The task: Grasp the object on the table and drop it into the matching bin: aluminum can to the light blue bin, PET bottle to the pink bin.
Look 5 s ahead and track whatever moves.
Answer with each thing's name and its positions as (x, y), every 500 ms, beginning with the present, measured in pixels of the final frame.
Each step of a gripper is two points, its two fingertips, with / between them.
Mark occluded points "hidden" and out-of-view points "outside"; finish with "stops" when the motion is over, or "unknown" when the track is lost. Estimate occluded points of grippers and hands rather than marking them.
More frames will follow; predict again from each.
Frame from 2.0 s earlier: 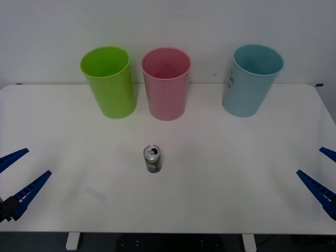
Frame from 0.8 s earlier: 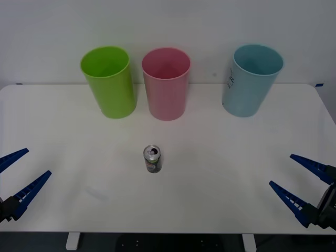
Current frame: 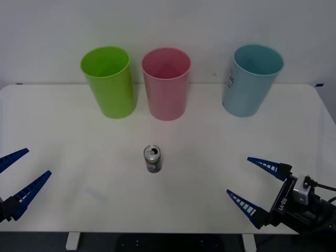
black aluminum soda can: (153, 159) (153, 159) (153, 159) (153, 159) (153, 159) (153, 159) (153, 159) (154, 158) (158, 156) (171, 149) (197, 136)
robot's right gripper: (230, 190)/(249, 160) (202, 186)/(221, 159) (184, 179)/(203, 156) (166, 173)/(187, 151) (153, 171)/(174, 150) (144, 169)/(164, 148) (140, 167)/(160, 147) (147, 160)/(154, 153) (152, 154)/(153, 153) (165, 146)/(166, 145) (191, 133)/(193, 132)

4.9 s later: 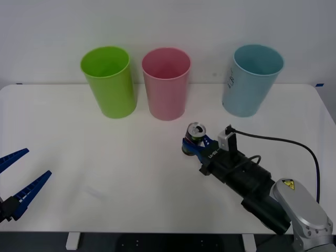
black aluminum soda can: (193, 139) (224, 118) (249, 96) (274, 66) (287, 39) (286, 30) hidden hidden hidden hidden hidden
robot's right gripper: (187, 136)/(188, 135) (218, 113)/(219, 113) (244, 91)/(246, 90) (270, 59)/(271, 59) (282, 32)/(283, 31) (280, 26)/(282, 26) (275, 27)/(276, 27) (261, 30)/(283, 26) (256, 34)/(284, 28) (256, 62)/(281, 50) (262, 106)/(281, 86)

